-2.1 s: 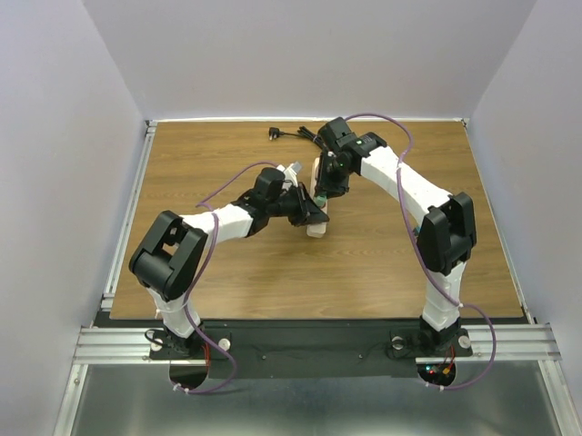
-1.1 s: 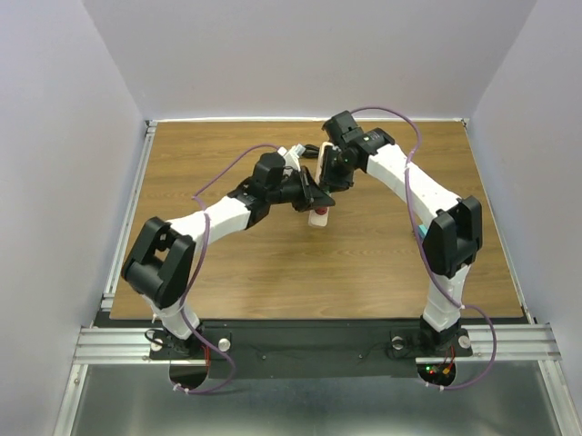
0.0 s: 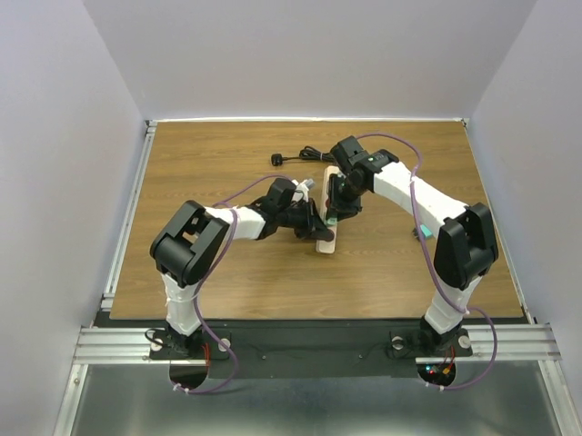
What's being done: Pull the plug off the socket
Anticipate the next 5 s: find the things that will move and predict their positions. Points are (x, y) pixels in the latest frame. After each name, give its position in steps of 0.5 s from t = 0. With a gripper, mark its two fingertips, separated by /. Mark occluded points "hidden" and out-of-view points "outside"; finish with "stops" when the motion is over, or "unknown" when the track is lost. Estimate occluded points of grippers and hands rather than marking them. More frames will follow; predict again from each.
cream power strip with red sockets: (329, 210) (329, 213) (329, 213) (328, 213) (328, 204) (328, 203) (329, 213) (331, 235) stops
light green plug: (331, 218) (331, 217) (330, 217) (330, 216) (329, 208) (330, 208) (332, 219) (336, 240) (336, 239) (336, 240) (349, 223)
robot's left gripper: (332, 236)/(332, 236) (340, 243)/(340, 243) (339, 241)/(339, 241) (338, 240)/(338, 240) (339, 239)/(339, 239) (339, 239)/(339, 239) (317, 240)/(317, 240) (323, 219)/(323, 219) (334, 228)/(334, 228) (344, 233)/(344, 233) (340, 236)/(340, 236)
robot's right gripper: (326, 219)/(334, 220) (325, 216)/(333, 217) (321, 214)/(338, 217) (322, 215)/(330, 216) (322, 208)/(330, 209) (324, 206)/(332, 207) (325, 219)/(333, 218) (328, 241)/(336, 240) (326, 239)/(334, 238) (329, 239)/(337, 238) (344, 221)/(353, 220)

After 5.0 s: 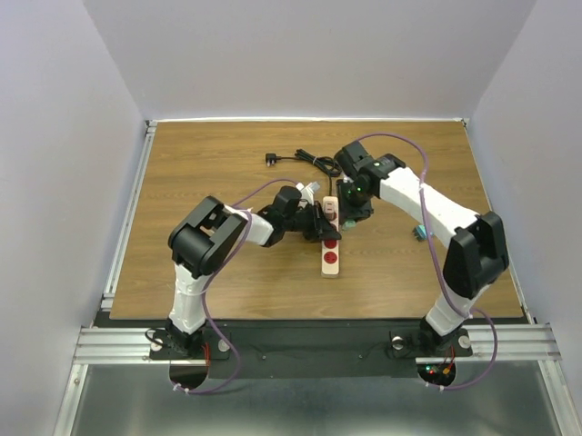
cream power strip with red sockets: (330, 237) (330, 237) (330, 237) (330, 237) (330, 237) (330, 237) (330, 237) (331, 235) (334, 223) (338, 238) (341, 258)
light green plug: (349, 223) (392, 219) (396, 236) (395, 245) stops
pink plug: (328, 213) (328, 213) (328, 213) (328, 213) (328, 213) (328, 213) (328, 213) (330, 212) (333, 198) (336, 213) (337, 233)
robot's left gripper: (340, 236)/(340, 236) (337, 223)/(337, 223) (324, 234)/(324, 234) (317, 234)/(317, 234) (329, 234)/(329, 234) (336, 240)/(336, 240) (339, 247)/(339, 247) (346, 245)/(346, 245) (351, 238)/(351, 238) (337, 248)/(337, 248) (323, 218)/(323, 218)
robot's right gripper: (345, 221)/(353, 220) (398, 215)/(407, 217) (401, 213)/(422, 218) (371, 181)/(394, 187) (321, 190)/(346, 193) (313, 204)/(334, 206) (317, 209)/(332, 210) (323, 213)/(331, 213) (326, 199)/(335, 199) (329, 219)/(337, 218) (331, 238)/(339, 237)

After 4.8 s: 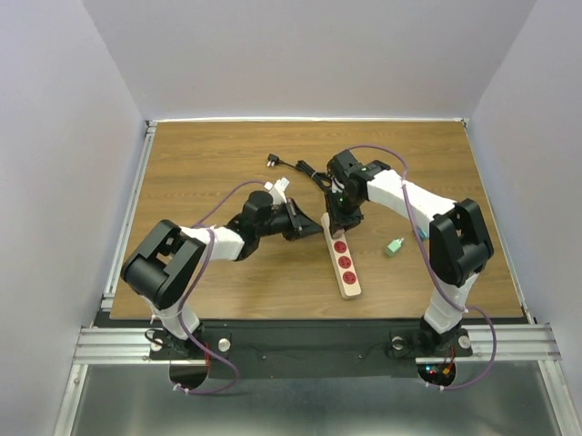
cream power strip with red sockets: (341, 256) (341, 261) (346, 265) (353, 248) (353, 232) (353, 234) (349, 249) (346, 258) (346, 258) (348, 251) (354, 234)
pink plug: (337, 231) (338, 236) (340, 240) (342, 227) (341, 220) (343, 219) (345, 227) (346, 233) (346, 233) (349, 225) (355, 208)
robot's left gripper: (323, 229)/(323, 229) (330, 217)/(330, 217) (344, 227)/(344, 227) (345, 223)/(345, 223) (341, 233)/(341, 233) (317, 210)/(317, 210) (334, 211)/(334, 211) (344, 236)/(344, 236) (348, 258)/(348, 258) (355, 253)/(355, 253) (361, 242)/(361, 242)
robot's right gripper: (330, 233)/(338, 232) (330, 238)/(338, 237) (332, 239)/(340, 237) (338, 227)/(346, 225) (336, 216)/(345, 215) (342, 211)/(351, 211) (342, 223)/(350, 224) (339, 231)/(348, 232) (339, 231)/(347, 232) (342, 227)/(351, 228) (351, 213)/(360, 214)

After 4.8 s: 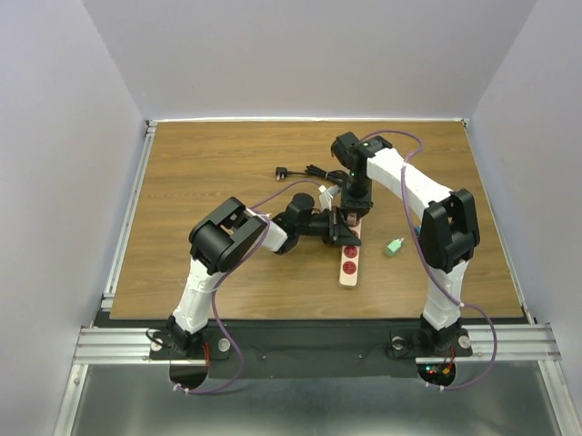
cream power strip with red sockets: (351, 245) (358, 218) (358, 217) (351, 239) (343, 253) (342, 258) (346, 261) (351, 254) (355, 247) (356, 252) (351, 267)
pink plug: (352, 218) (359, 193) (358, 193) (351, 216) (343, 229) (340, 233) (343, 236) (345, 230) (348, 226) (349, 229) (346, 240)
robot's left gripper: (359, 246)/(359, 246) (362, 253)/(362, 253) (355, 269)/(355, 269) (347, 237)/(347, 237) (322, 225)/(322, 225) (338, 212)/(338, 212) (346, 225)/(346, 225) (349, 223)/(349, 223) (350, 224)/(350, 224) (350, 227)/(350, 227) (325, 223)/(325, 223)
robot's right gripper: (348, 217)/(357, 218) (350, 199)/(359, 200) (356, 191)/(365, 192) (346, 206)/(354, 207) (339, 229)/(347, 229) (331, 231)/(338, 231) (336, 234)/(344, 234) (342, 228)/(351, 228) (342, 221)/(351, 221) (345, 224)/(353, 223) (344, 237)/(352, 237)

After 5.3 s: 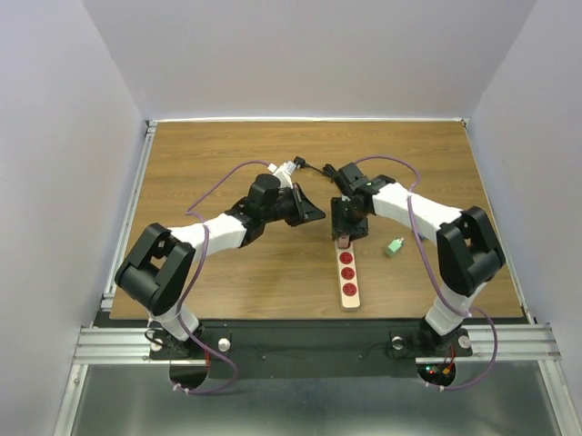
pink plug: (343, 242) (343, 240) (342, 240) (343, 239) (346, 237) (348, 236) (348, 235) (350, 235) (347, 217) (342, 194) (393, 222)
robot's left gripper: (325, 215)/(325, 215) (330, 229)/(330, 229) (343, 265)/(343, 265) (347, 260)/(347, 260) (351, 257)/(351, 257) (353, 259)/(353, 259) (353, 262)/(353, 262) (353, 262)/(353, 262) (353, 262)/(353, 262) (351, 262)/(351, 262) (345, 257)/(345, 257)
robot's right gripper: (335, 238)/(350, 238) (337, 235)/(346, 235) (333, 235)/(343, 235) (335, 235)/(344, 236) (338, 234)/(347, 235) (340, 234)/(349, 235) (341, 232)/(349, 233) (344, 233)/(353, 235) (339, 219)/(347, 221) (339, 189)/(347, 191) (390, 218)/(399, 220)

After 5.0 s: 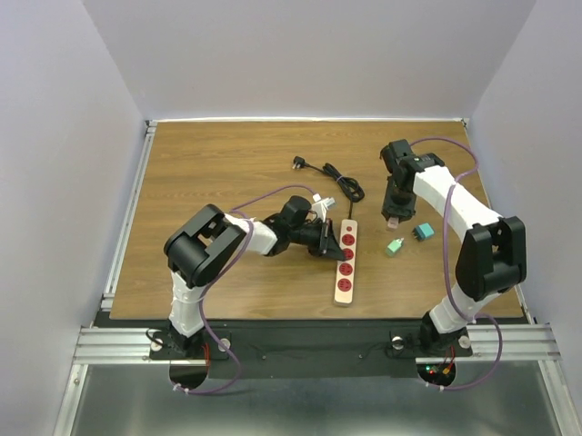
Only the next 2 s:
robot's left gripper: (345, 257)/(345, 257) (346, 216)/(346, 216) (317, 185)/(337, 188) (291, 148)/(315, 151) (284, 133)/(307, 138)
robot's right gripper: (390, 218)/(399, 220) (380, 207)/(410, 214) (386, 180)/(418, 189) (407, 173)/(436, 182) (412, 170)/(440, 178)

